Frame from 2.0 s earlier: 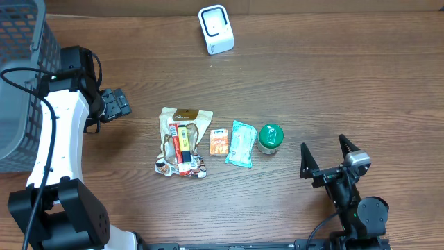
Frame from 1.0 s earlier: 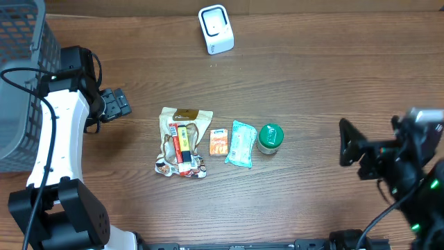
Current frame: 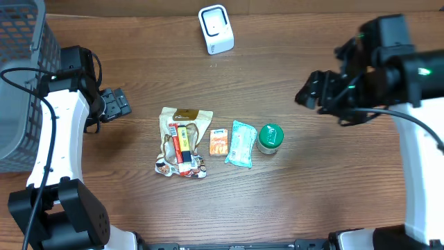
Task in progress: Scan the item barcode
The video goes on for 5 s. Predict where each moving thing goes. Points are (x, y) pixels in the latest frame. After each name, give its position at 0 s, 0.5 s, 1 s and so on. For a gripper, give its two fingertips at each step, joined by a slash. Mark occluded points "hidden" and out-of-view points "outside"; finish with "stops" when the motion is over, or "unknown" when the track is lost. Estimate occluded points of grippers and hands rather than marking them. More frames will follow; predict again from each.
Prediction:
green-lidded jar: (270, 138) (270, 138) (270, 138) (271, 139) (277, 141) (275, 140) (275, 140) (275, 140) (275, 140) (277, 142) (279, 140)
robot's right gripper: (296, 101)/(325, 111) (263, 130)/(297, 137) (262, 130)/(294, 136) (256, 137)/(285, 140) (267, 140)/(292, 140) (261, 137)/(295, 137) (262, 136)/(293, 137) (263, 143)/(291, 143) (262, 141)/(289, 142) (266, 140)/(289, 140) (273, 139)/(293, 145)

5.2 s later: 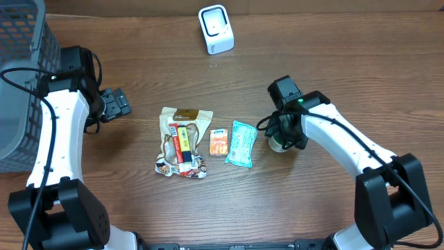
robot's right gripper: (273, 134)/(293, 141) (274, 130)/(295, 139) (265, 133)/(297, 139) (263, 136)/(293, 136) (265, 136)/(293, 135) (265, 137)/(293, 137) (267, 139)/(291, 139) (269, 138)/(291, 138) (266, 137)/(292, 136) (267, 138)/(291, 138) (272, 142)/(294, 141)

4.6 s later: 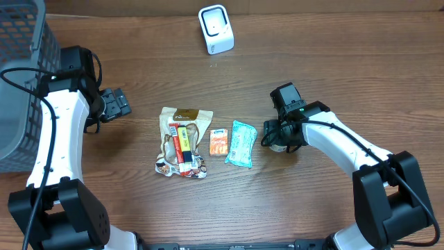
green-lidded jar: (279, 138) (281, 134) (270, 138) (255, 142) (256, 149) (259, 141) (265, 128) (262, 97) (255, 37) hidden hidden
robot's right gripper: (268, 139)/(290, 138) (271, 134)/(293, 133) (257, 135)/(278, 138) (242, 138)/(261, 146) (244, 143)/(263, 159) (239, 143)/(258, 161) (257, 123)/(277, 135) (247, 102)/(267, 109) (251, 30)/(273, 37) outside outside

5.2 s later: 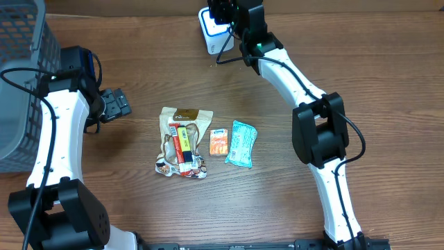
green-lidded jar: hidden (219, 5) (219, 3) (219, 1) hidden (324, 94) (333, 121) (336, 126) hidden hidden hidden
robot's right gripper: outside (212, 9)/(230, 7) (212, 8)/(230, 6) (212, 3)/(230, 1) (272, 1)/(297, 2) (318, 92)/(338, 99) (320, 119)/(340, 126) (323, 119)/(351, 131) (328, 86)/(355, 99) (293, 99)/(311, 106) (247, 121)/(259, 120)

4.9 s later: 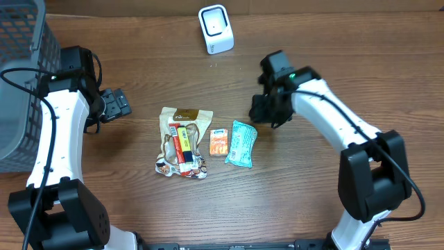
teal wipes packet: (241, 144) (246, 144) (250, 145) (254, 145) (253, 146) (252, 146) (252, 146) (252, 145) (252, 145) (252, 142) (253, 139)
robot's right gripper: (253, 118)/(266, 119) (251, 136)/(263, 135) (272, 142)/(285, 143) (270, 128)/(283, 130) (267, 139)/(279, 140) (262, 139)/(273, 139) (264, 140)/(264, 140) (261, 133)/(270, 133) (261, 133)/(275, 133) (262, 139)/(263, 139) (264, 129)/(264, 129)

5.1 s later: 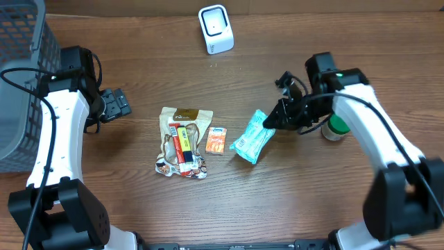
teal wipes packet: (254, 137) (259, 131) (259, 125) (256, 66) (249, 17) hidden (227, 2) (222, 6) (220, 10) (215, 17) (211, 25)
robot's right gripper: (265, 126)/(265, 126) (272, 119)/(272, 119) (273, 114)/(273, 114) (290, 42)/(290, 42) outside outside (231, 1)/(231, 1) (227, 5)/(227, 5) (227, 10)/(227, 10) (213, 19)/(213, 19) (206, 28)/(206, 28)

